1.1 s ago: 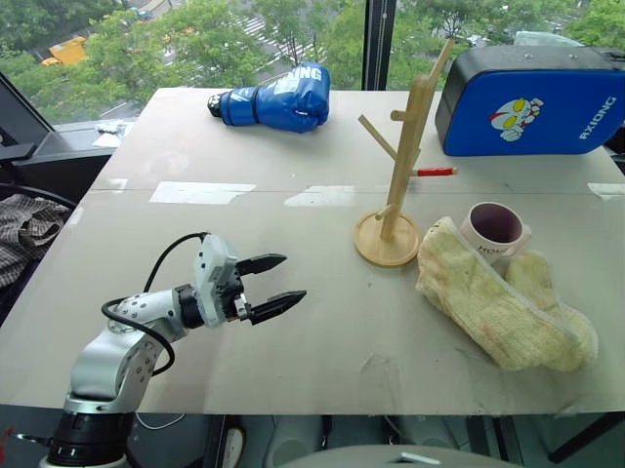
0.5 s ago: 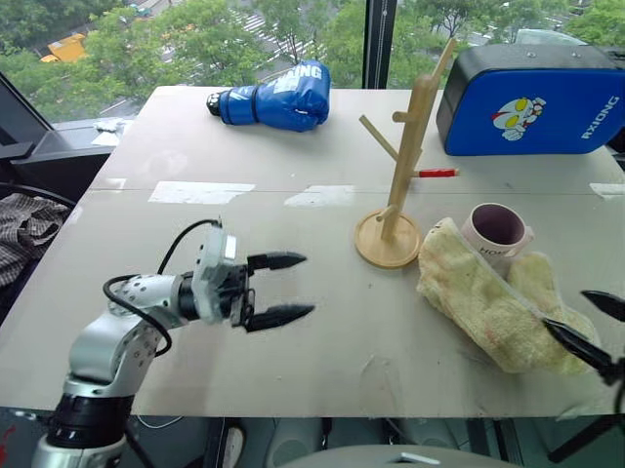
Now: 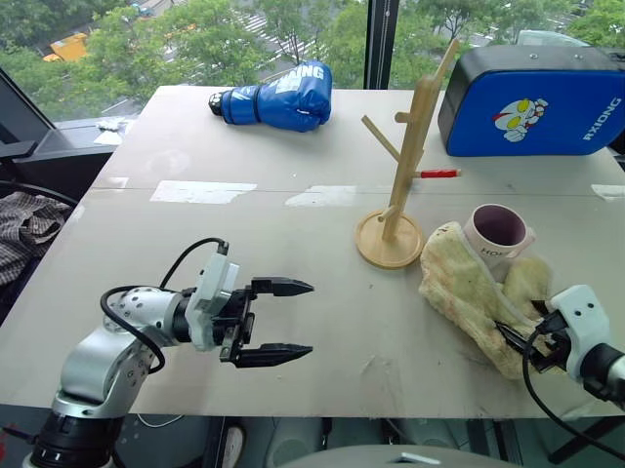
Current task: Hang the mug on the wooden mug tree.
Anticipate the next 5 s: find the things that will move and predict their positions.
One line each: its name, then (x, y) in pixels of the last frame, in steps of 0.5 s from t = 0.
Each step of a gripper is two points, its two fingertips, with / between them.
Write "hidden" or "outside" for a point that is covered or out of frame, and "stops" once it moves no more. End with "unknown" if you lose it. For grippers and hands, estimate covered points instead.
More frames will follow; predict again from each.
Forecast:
yellow towel: (503, 304) (518, 314) hidden (611, 232) (607, 252) stops
pink mug: (492, 238) (492, 238) (492, 238) (492, 238) (492, 238) (490, 237) (490, 239) (486, 227) (480, 203) (481, 194) (470, 199)
left gripper: (314, 289)/(313, 349) (318, 278)/(318, 338) (318, 275)/(318, 334) (322, 254)/(326, 313) (326, 238)/(335, 294) (327, 251)/(340, 309) (323, 244)/(343, 300) (326, 227)/(354, 282) (337, 220)/(372, 276) (320, 214)/(352, 258) (304, 231)/(332, 272)
right gripper: (495, 323)/(531, 301) (538, 321)/(544, 319) outside outside (542, 254)/(591, 245) (520, 252)/(557, 239) (509, 256)/(528, 244) (509, 235)/(517, 226) (505, 196)/(509, 186) (510, 181)/(514, 170) (508, 219)/(523, 199)

